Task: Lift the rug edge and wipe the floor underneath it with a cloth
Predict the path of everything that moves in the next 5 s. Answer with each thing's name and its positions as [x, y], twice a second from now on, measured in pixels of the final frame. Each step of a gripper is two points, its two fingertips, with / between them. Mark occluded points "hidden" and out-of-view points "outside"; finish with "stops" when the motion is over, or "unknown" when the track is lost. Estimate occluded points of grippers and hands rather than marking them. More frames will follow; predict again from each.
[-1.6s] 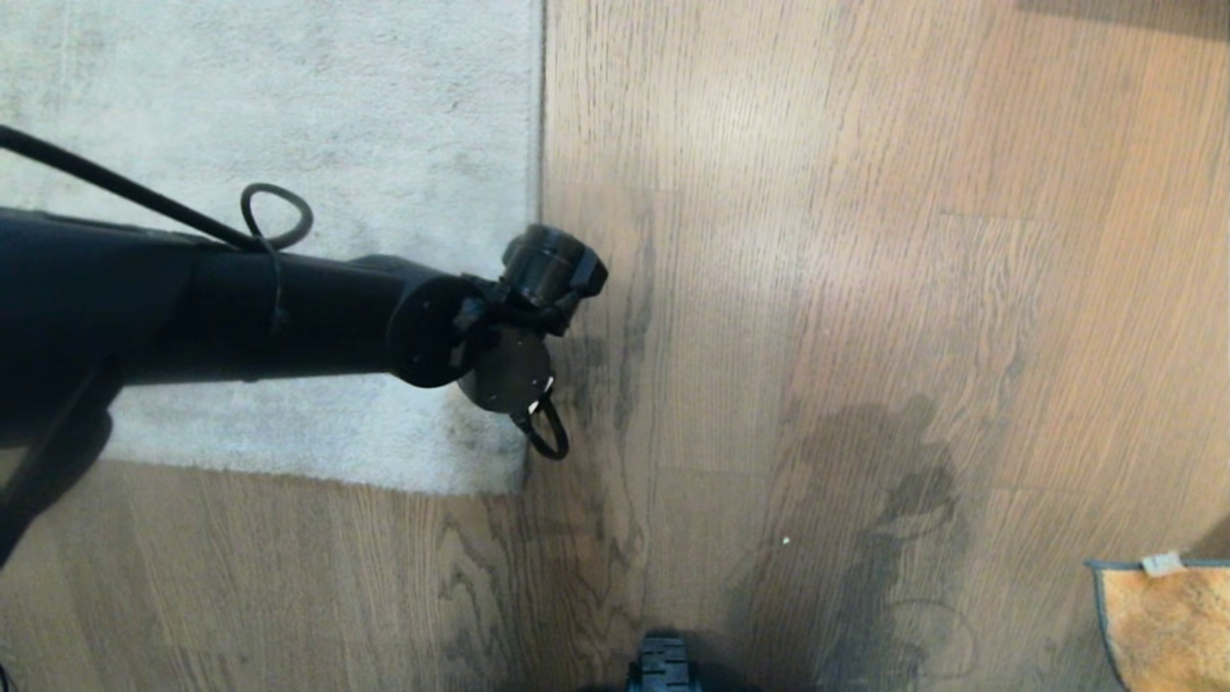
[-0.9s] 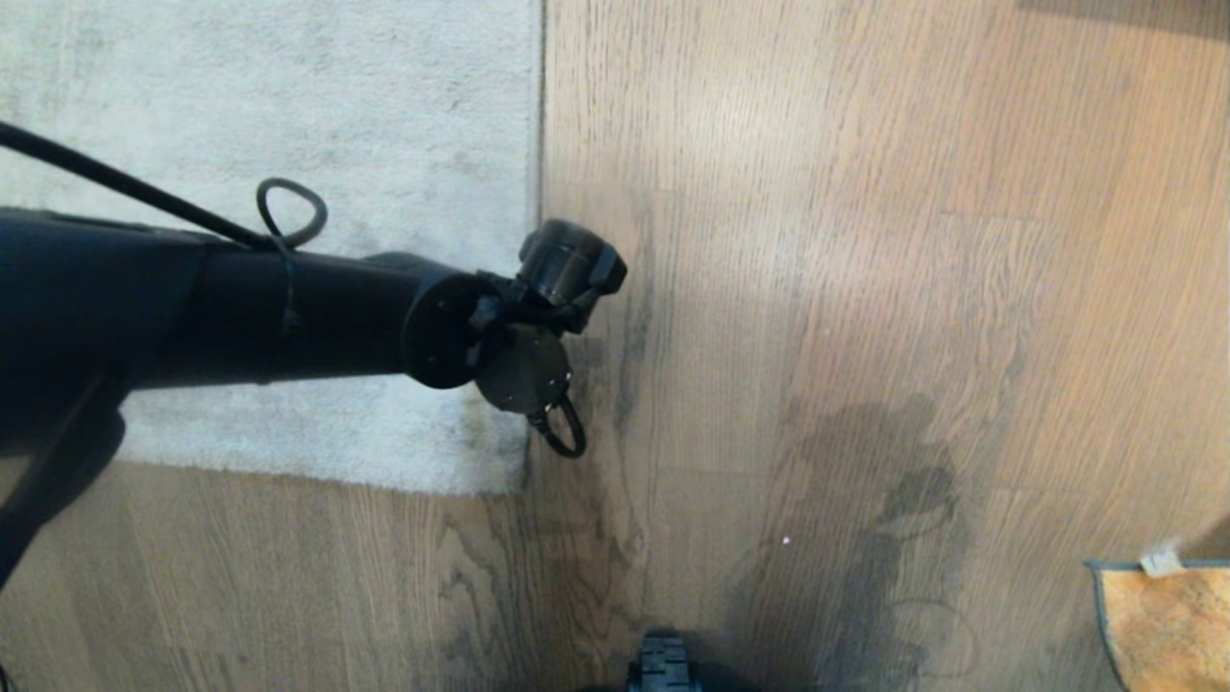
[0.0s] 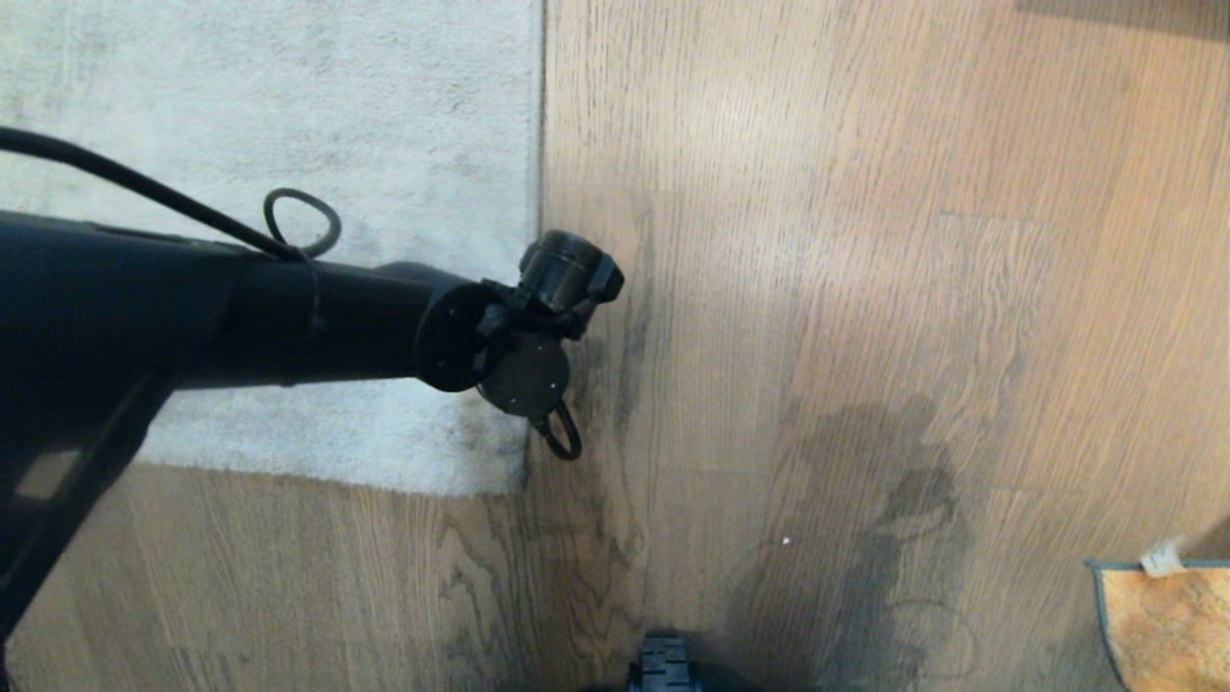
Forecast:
robot's left gripper: [461, 339]/[538, 387] [476, 333]/[554, 381] [483, 334]/[560, 380] [470, 335]/[545, 380] [441, 329]/[518, 377] [429, 315]/[506, 367] [387, 265]/[471, 326] [347, 191]/[445, 257] [345, 167]/[445, 237] [347, 149]/[449, 224] [368, 202]/[458, 279]

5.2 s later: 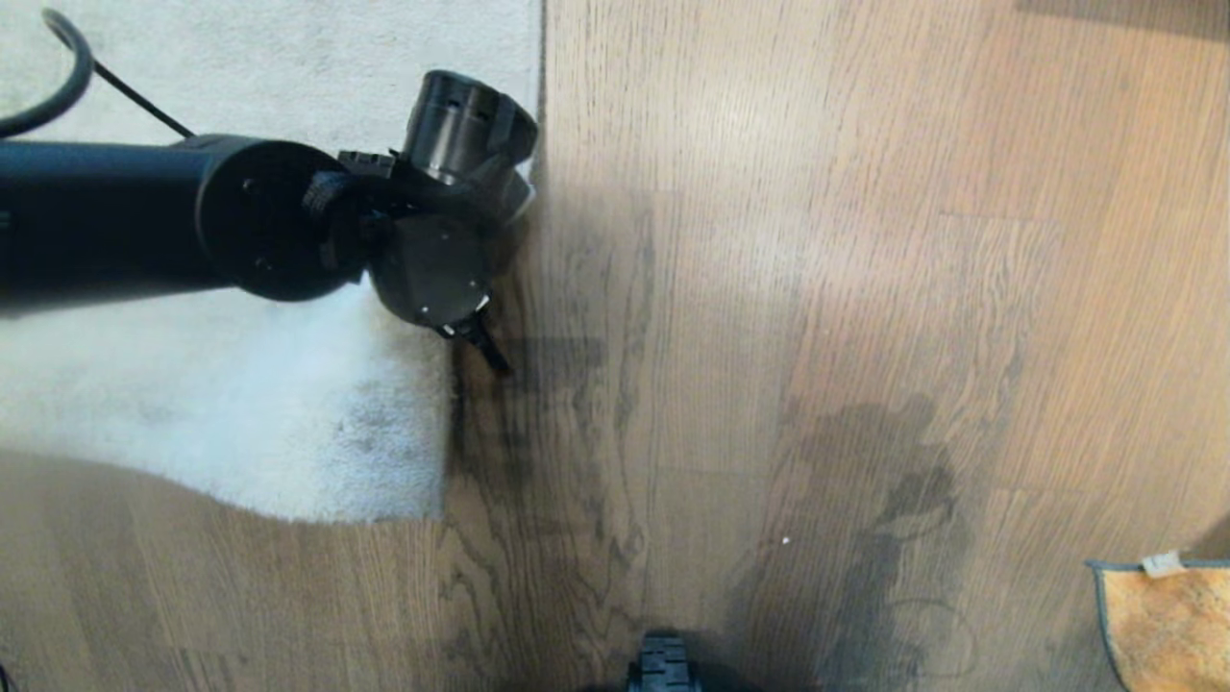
robot's left gripper: [373, 219]/[459, 299] [392, 265]/[474, 345] [410, 298]/[485, 381] [407, 331]/[480, 413] [383, 326]/[453, 411] [380, 322]/[449, 410] [387, 337]/[457, 424] [385, 364]/[452, 450] [388, 384]/[456, 464] [378, 381]/[445, 459] [387, 395]/[433, 448]

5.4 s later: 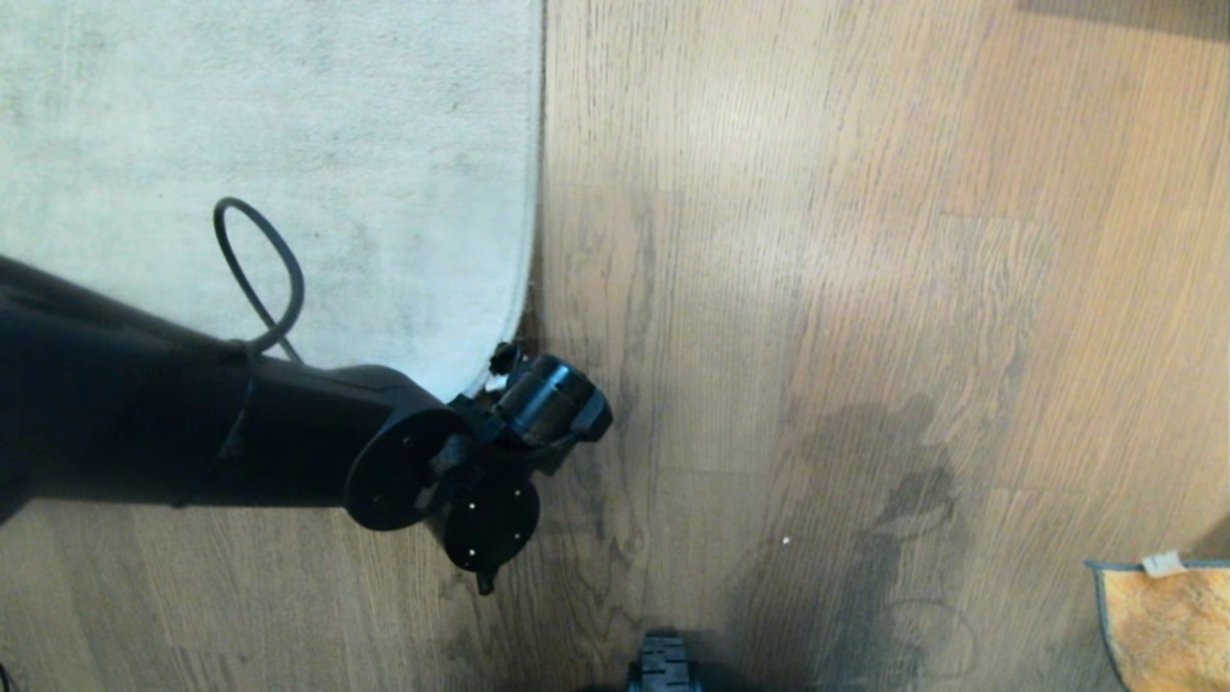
light grey rug: [252, 233] [252, 231] [246, 225] [235, 207] [225, 194] [220, 184] [224, 178] [223, 170] stops
robot's left gripper: [407, 419]/[413, 425] [408, 416]/[414, 422] [363, 377]/[370, 383] [275, 337]/[285, 343] [167, 305]/[179, 313] [174, 284]/[185, 291] [230, 210]/[240, 219] [215, 156]/[225, 165] [153, 127]/[165, 136] [130, 135]/[142, 145] [128, 140]/[141, 150]

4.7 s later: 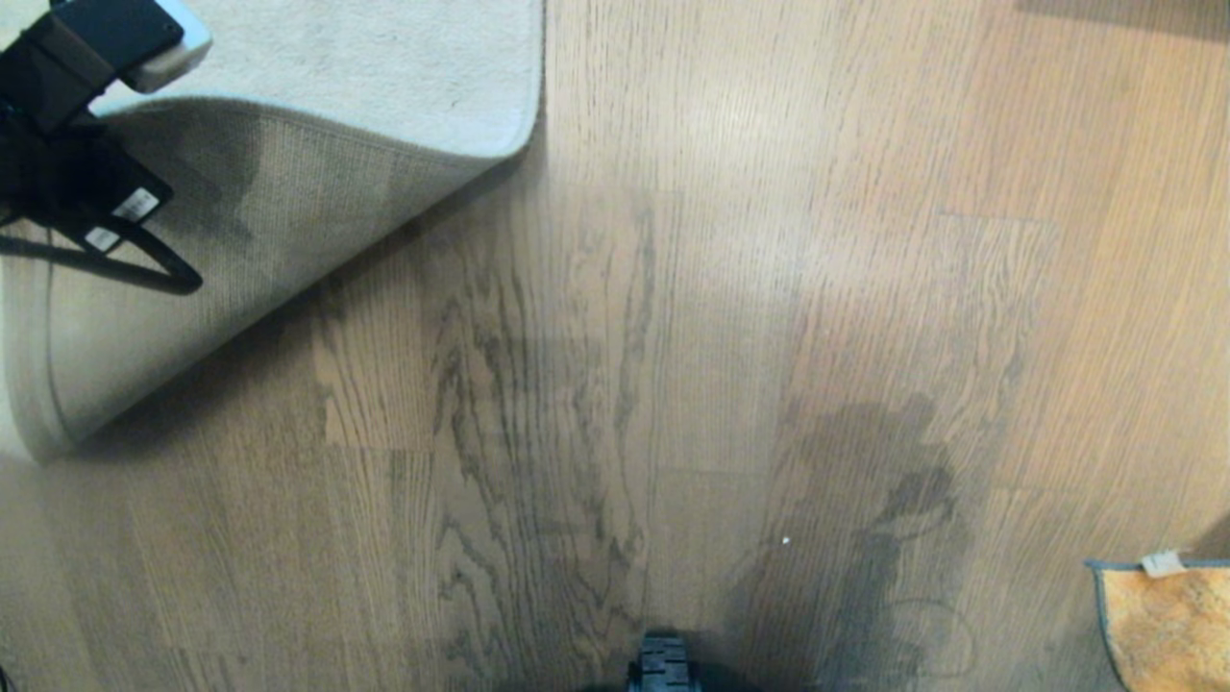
light grey rug: [217, 163] [223, 166] [232, 184] [233, 198] [234, 202] [239, 203] [254, 204] [275, 201] [288, 198] stops
orange cloth: [1207, 657] [1209, 657] [1208, 657] [1206, 657] [1208, 660] [1208, 659] [1207, 657] [1207, 657] [1207, 657] [1209, 655] [1181, 603]
robot's left gripper: [128, 137]/[140, 146] [130, 144]/[142, 154] [133, 148]/[145, 158] [134, 151]/[146, 160] [132, 155]/[144, 164] [149, 169]/[161, 178] [246, 201]/[257, 208] [329, 210]/[338, 217] [350, 201]/[359, 207] [349, 195]/[359, 202] [356, 203]/[365, 209]

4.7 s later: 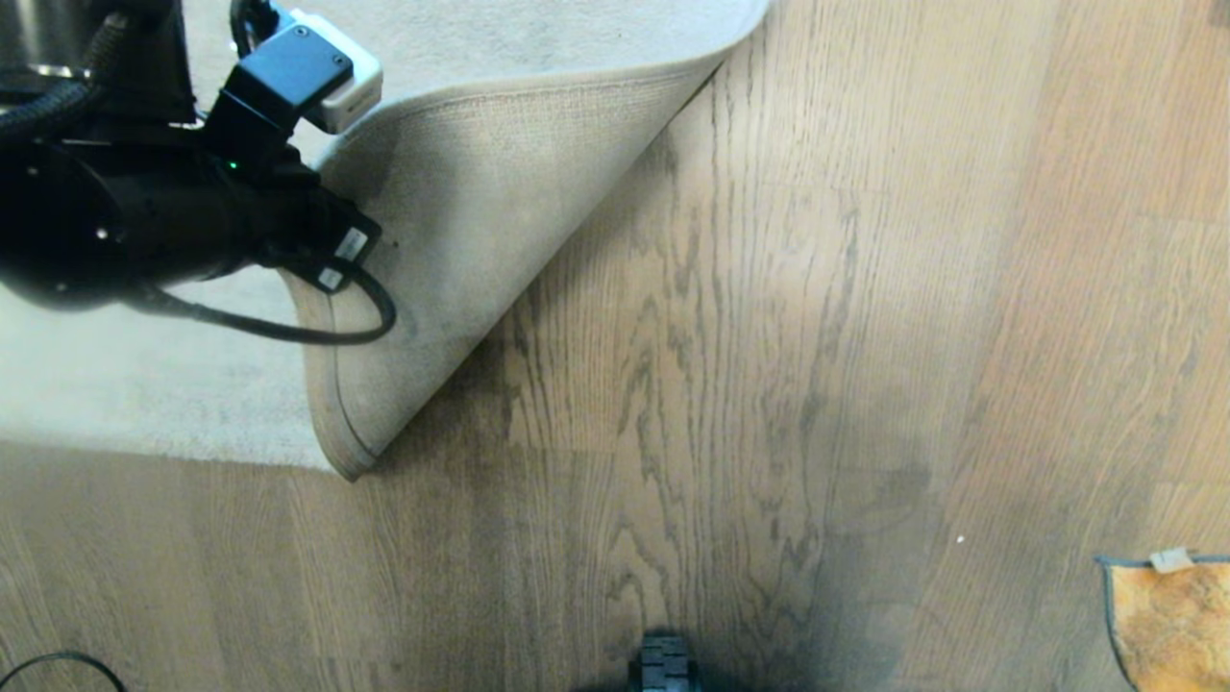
orange cloth: [1211, 654] [1156, 558] [1041, 549] [871, 593] [690, 545] [603, 497] [538, 482] [503, 477] [517, 454] [561, 417] [665, 393]
robot's right gripper: outside outside [1087, 572]/[1089, 563] [902, 619]/[903, 609] [712, 573]/[714, 565] [617, 536]/[621, 530] [538, 496]/[543, 491] [501, 494]/[506, 490] [524, 472]/[529, 468] [587, 430]/[591, 428] [686, 396]/[690, 393]

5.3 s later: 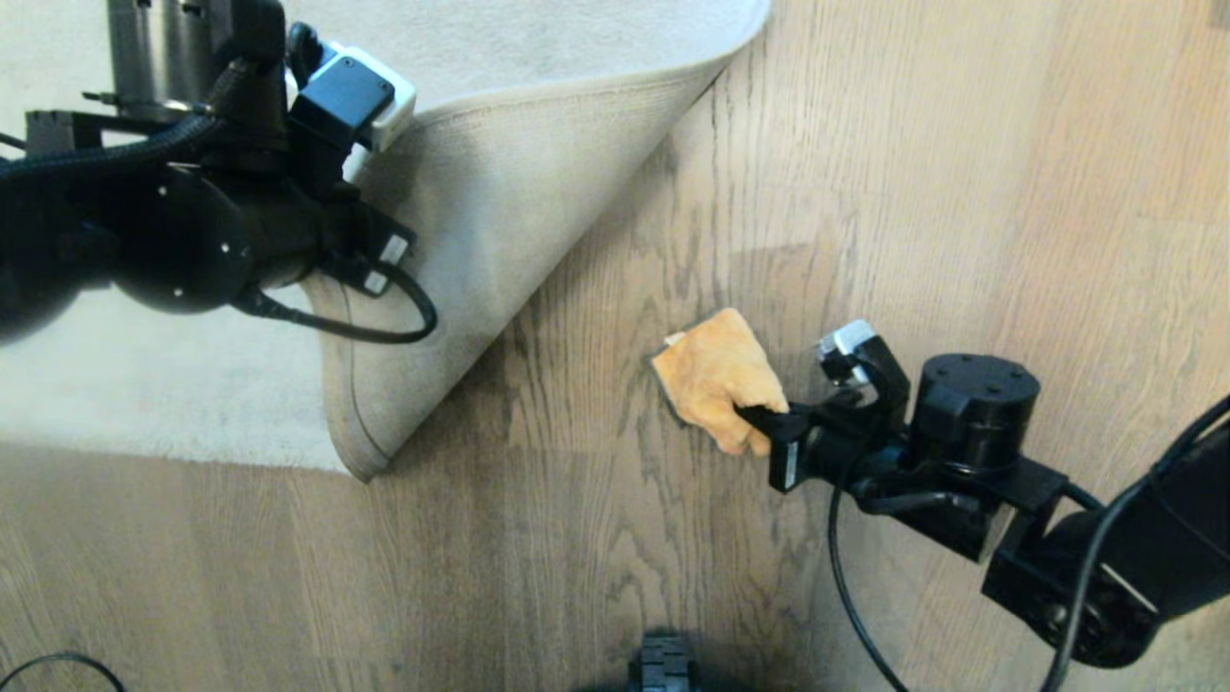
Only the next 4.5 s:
orange cloth: [721, 381] [664, 410] [558, 465] [536, 469] [620, 420] [714, 400] [676, 431] [579, 476] [542, 495] [626, 458]
robot's left gripper: [368, 216]/[378, 221] [369, 213]/[378, 219] [369, 214]/[378, 219] [372, 231]/[381, 236] [374, 241]/[383, 246] [375, 243]/[384, 248] [373, 244]/[383, 249] [375, 243]/[384, 248] [379, 244]/[389, 249] [385, 246]/[394, 251]
robot's right gripper: [741, 399]/[746, 396] [676, 432]/[681, 429] [552, 493]/[557, 488] [546, 488]/[551, 484] [643, 428]/[648, 426] [746, 413]/[750, 411] [719, 434]/[723, 431] [576, 509]/[580, 505] [534, 519]/[539, 515] [643, 478]/[647, 476]

